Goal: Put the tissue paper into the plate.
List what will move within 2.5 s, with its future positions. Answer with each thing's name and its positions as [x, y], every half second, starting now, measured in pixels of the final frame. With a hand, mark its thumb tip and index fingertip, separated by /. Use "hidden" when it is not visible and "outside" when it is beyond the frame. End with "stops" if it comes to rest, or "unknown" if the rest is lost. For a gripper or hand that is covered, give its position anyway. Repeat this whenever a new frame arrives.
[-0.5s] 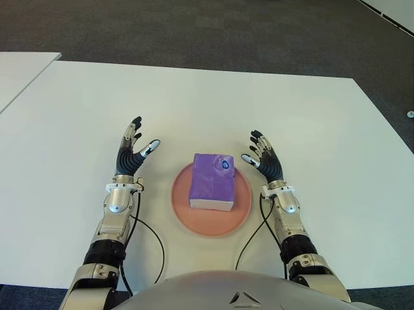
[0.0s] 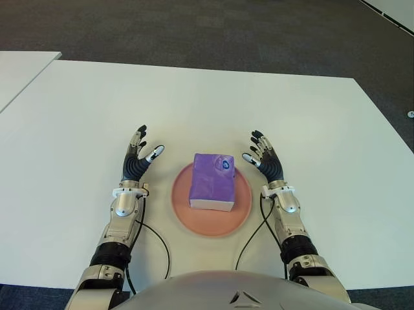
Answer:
left robot hand: [162, 147]/[144, 127] [164, 149]/[148, 130] [163, 152]/[148, 134] [163, 154]/[148, 137] stops
right robot hand: [244, 155]/[256, 131] [246, 154]/[262, 133] [249, 152]/[265, 132] [251, 150]/[268, 131] stops

